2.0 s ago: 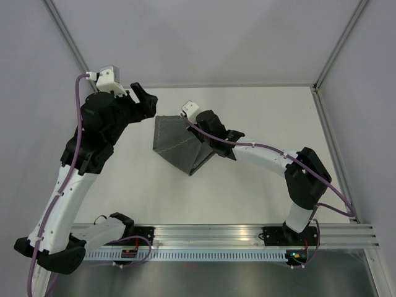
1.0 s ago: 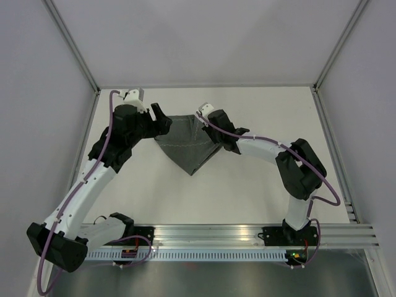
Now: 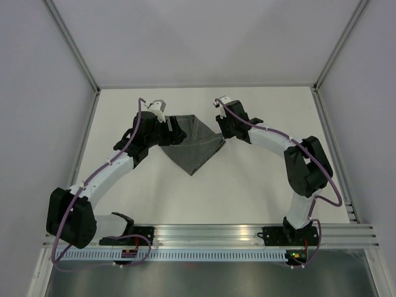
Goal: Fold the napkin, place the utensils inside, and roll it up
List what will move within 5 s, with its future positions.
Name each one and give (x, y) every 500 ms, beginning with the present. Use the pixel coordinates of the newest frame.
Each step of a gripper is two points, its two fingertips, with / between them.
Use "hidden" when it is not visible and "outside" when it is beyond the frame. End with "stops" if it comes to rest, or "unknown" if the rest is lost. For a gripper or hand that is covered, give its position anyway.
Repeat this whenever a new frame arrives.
robot's left gripper: (172, 135)/(186, 135) (187, 146)/(199, 148) (193, 150)/(206, 153) (195, 146)/(208, 149) (203, 149)/(215, 156) (202, 152)/(213, 161) (204, 152)/(212, 160) (207, 154)/(212, 159) (208, 153)/(212, 157) (207, 152)/(211, 156) (206, 150)/(210, 154)
robot's right gripper: (223, 132)/(227, 130) (212, 131)/(213, 131) (220, 136)/(220, 136) (225, 138)/(225, 138) (235, 127)/(235, 127) (261, 117)/(261, 117) (262, 121)/(262, 121) (264, 122)/(264, 122) stops

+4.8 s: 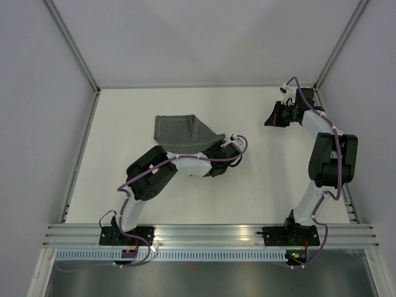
dark grey cloth napkin: (186, 140) (186, 140) (186, 140) (192, 149) (199, 157) (195, 167) stops
robot's left gripper: (207, 151)/(210, 155) (208, 152)/(210, 154) (209, 152)/(210, 153) (214, 155)/(215, 155) (219, 172)/(219, 172) (214, 180)/(214, 180) (214, 181)/(214, 181) (214, 182)/(214, 182) (213, 182)/(214, 183) (213, 182)/(213, 183) (211, 180)/(212, 181)
robot's right gripper: (266, 124)/(266, 124) (266, 124)/(266, 124) (266, 124)/(266, 124) (266, 123)/(266, 123) (266, 131)/(266, 131) (238, 168)/(239, 164) (228, 189)/(226, 178) (220, 189)/(217, 176) (219, 184)/(216, 173) (217, 180)/(215, 175) (218, 178)/(217, 178)

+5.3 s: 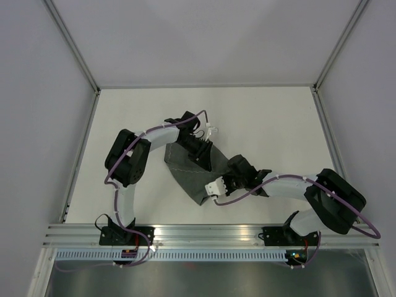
dark grey cloth napkin: (196, 168) (199, 158) (200, 161) (203, 164) (207, 166) (208, 167) (210, 167) (211, 165) (210, 164) (209, 167) (207, 168)
robot's left gripper: (208, 169)/(211, 170) (184, 142)/(190, 143) (164, 134)/(172, 134) (183, 147)/(191, 152) (197, 164)/(207, 175) (210, 179)/(217, 191) (213, 186)/(216, 193) (217, 186)/(217, 188) (222, 180)/(222, 181) (219, 187)/(219, 188) (216, 188)/(217, 188)
robot's right gripper: (223, 178)/(223, 177) (221, 179)/(221, 179) (219, 182)/(219, 182) (219, 184)/(219, 183) (223, 188)/(223, 188) (223, 189)/(223, 189) (224, 189)/(224, 189) (226, 187)/(226, 187) (225, 174)/(228, 169) (233, 155)/(238, 149) (236, 174)/(238, 162)

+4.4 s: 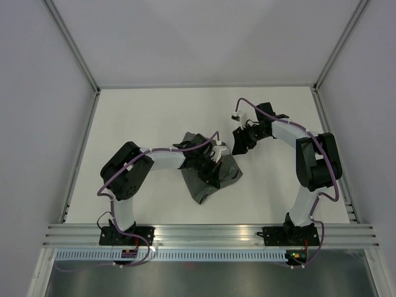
dark grey cloth napkin: (209, 167) (207, 168) (206, 169) (205, 170) (205, 169) (202, 169) (201, 172) (200, 173) (205, 170) (209, 167) (211, 163)
robot's left gripper: (219, 187)/(219, 187) (217, 188)/(217, 188) (215, 188)/(216, 188) (214, 190)/(214, 189) (214, 190)/(214, 190) (213, 188)/(213, 188) (210, 183)/(212, 182) (199, 168)/(203, 167) (172, 156)/(179, 155) (186, 161)/(195, 165) (204, 165)/(213, 174)
robot's right gripper: (233, 153)/(238, 148) (239, 167)/(242, 156) (228, 198)/(225, 184) (219, 195)/(217, 185) (217, 190)/(216, 185) (215, 187)/(214, 186) (214, 191)/(214, 190) (216, 192)/(215, 191) (216, 187)/(216, 187) (217, 185)/(217, 185) (219, 184)/(219, 184)

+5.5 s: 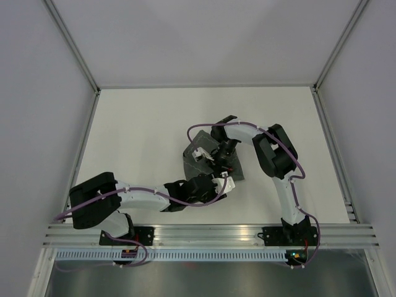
robot's left gripper: (215, 182)/(220, 193) (214, 179)/(218, 189) (215, 183)/(216, 185) (216, 182)/(217, 184) (216, 184)/(217, 186) (219, 187)/(219, 188) stops
robot's right gripper: (218, 184)/(218, 184) (218, 184)/(218, 184) (218, 184)/(218, 184) (218, 182)/(217, 177) (219, 153)/(221, 147) (239, 153)/(243, 146) (237, 177)/(239, 167) (233, 196)/(231, 183) (228, 196)/(225, 184) (224, 191)/(223, 184) (226, 193)/(223, 181)

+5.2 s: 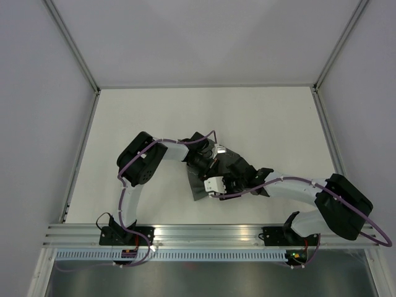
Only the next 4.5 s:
dark grey cloth napkin: (215, 168) (217, 168) (219, 167) (222, 166) (224, 165) (224, 166) (224, 167) (224, 167) (224, 170) (221, 172)
robot's left gripper: (219, 190)/(220, 190) (218, 189)/(219, 189) (210, 172)/(214, 172) (204, 167)/(210, 172) (222, 169)/(226, 177) (222, 179)/(225, 186) (225, 183)/(225, 183) (226, 183)/(226, 184) (225, 187)/(225, 187) (222, 190)/(222, 190)
robot's right gripper: (225, 193)/(223, 182) (224, 187)/(224, 183) (227, 184)/(226, 180) (228, 182)/(227, 179) (228, 182)/(228, 180) (229, 182)/(229, 180) (231, 183)/(230, 179) (240, 167)/(240, 162) (244, 178)/(245, 166) (236, 188)/(235, 174)

